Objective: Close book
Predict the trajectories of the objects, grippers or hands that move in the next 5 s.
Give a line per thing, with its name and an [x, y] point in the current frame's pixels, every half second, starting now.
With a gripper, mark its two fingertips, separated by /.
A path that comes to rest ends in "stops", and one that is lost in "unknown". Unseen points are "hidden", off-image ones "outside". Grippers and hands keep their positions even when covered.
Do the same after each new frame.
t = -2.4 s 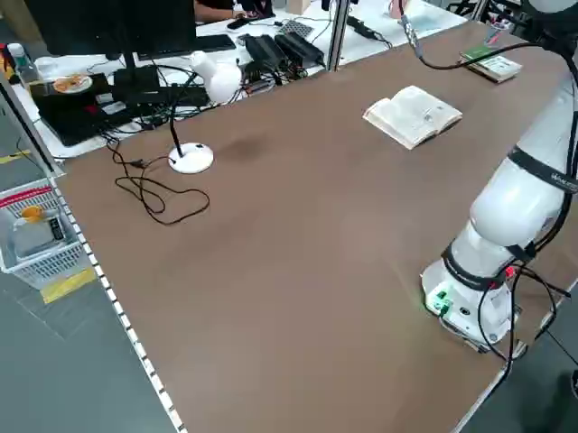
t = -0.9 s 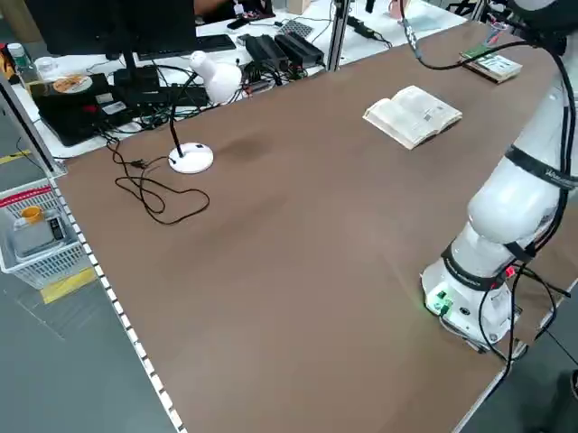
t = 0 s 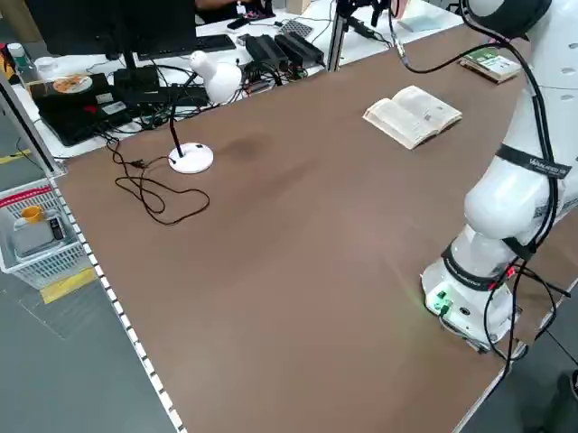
black two-finger gripper: [346, 32]/[374, 26] [349, 38]/[376, 33] [352, 45]/[379, 40] [354, 52]/[381, 48] [357, 61]/[383, 56] [358, 66]/[384, 62] [359, 70]/[385, 66] [359, 72]/[386, 68] [359, 74]/[386, 70] stops

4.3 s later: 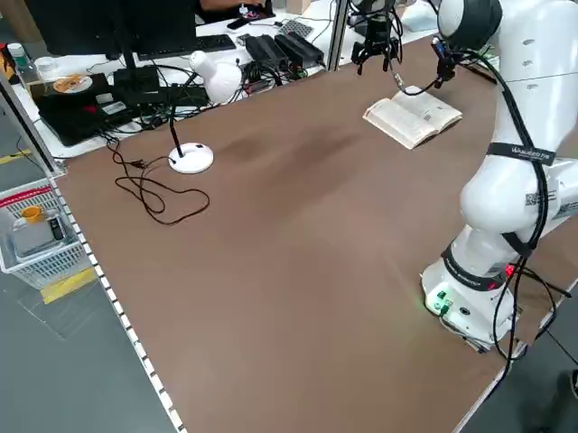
black two-finger gripper: [359, 75]/[386, 71] [359, 77]/[385, 73] [359, 79]/[385, 75] [360, 81]/[385, 77] [361, 84]/[386, 80] [362, 86]/[387, 83] [365, 87]/[391, 84] [370, 86]/[396, 84] [376, 86]/[402, 84] [371, 87]/[397, 87] [368, 89]/[394, 90]

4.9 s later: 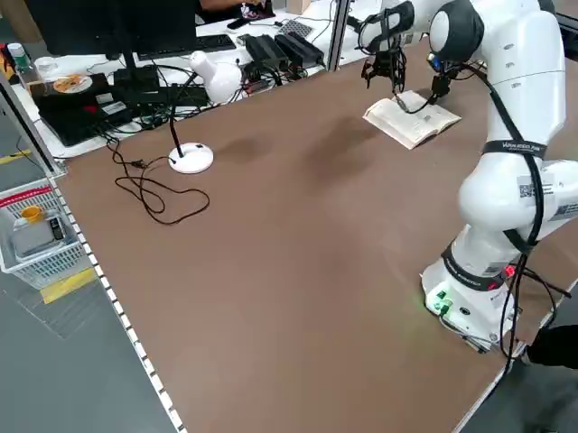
black two-finger gripper: [368, 88]/[394, 89] [370, 91]/[396, 91] [372, 93]/[399, 92] [373, 95]/[399, 93] [372, 97]/[398, 94] [372, 99]/[397, 95] [373, 101]/[398, 95] [375, 102]/[399, 96] [376, 105]/[399, 97] stops

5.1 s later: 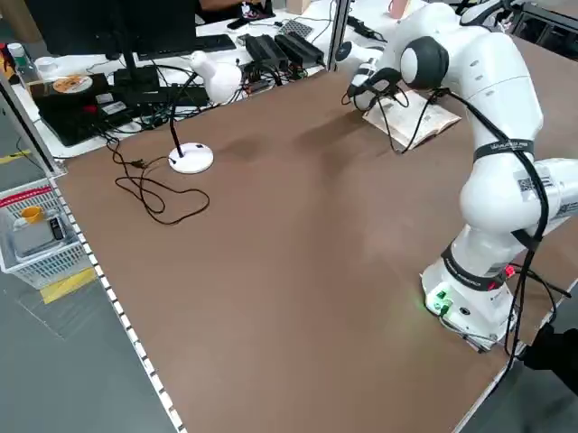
white paperback book: [413, 117] [413, 116] [414, 114] [415, 113] [416, 111] [419, 110] [422, 110] [423, 108] [424, 107] [425, 105] [427, 102]
black two-finger gripper: [377, 108]/[400, 99] [378, 108]/[401, 99] [379, 107]/[401, 98] [379, 106]/[402, 97] [379, 105]/[402, 96] [380, 104]/[403, 94] [382, 102]/[404, 92] [383, 100]/[406, 90] [384, 98]/[407, 88] [387, 96]/[411, 84] [390, 94]/[415, 81]

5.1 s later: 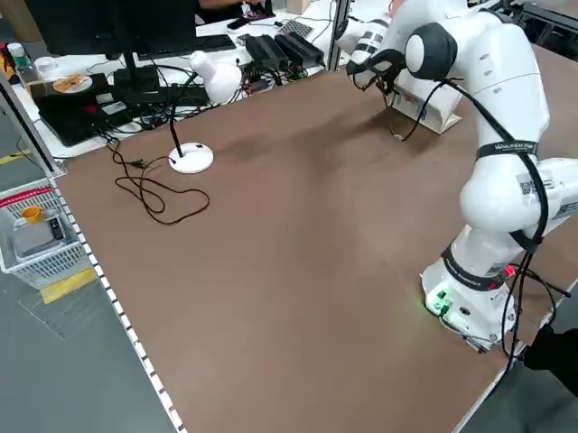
black two-finger gripper: [391, 94]/[415, 80] [395, 93]/[420, 78] [398, 91]/[424, 75] [401, 88]/[429, 71] [402, 83]/[432, 65] [400, 76]/[431, 57] [395, 66]/[425, 49] [383, 53]/[413, 39] [372, 40]/[401, 30] [362, 28]/[391, 21] [355, 21]/[384, 13]

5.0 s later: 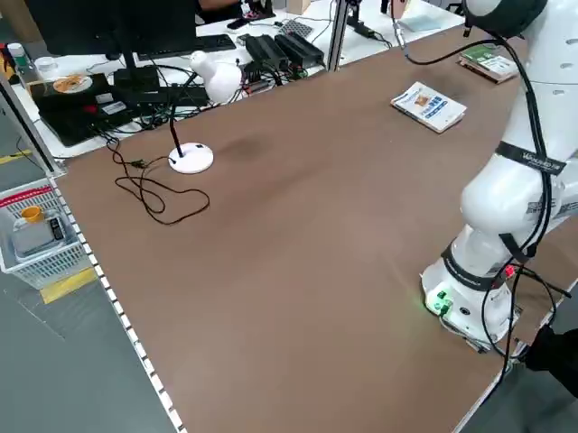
black two-finger gripper: [355, 21]/[384, 13] [350, 14]/[379, 8] [346, 8]/[374, 3] [332, 10]/[361, 5] [319, 11]/[349, 7] [305, 13]/[336, 9] [307, 26]/[340, 21] [319, 19]/[351, 13] [329, 13]/[361, 7] stops

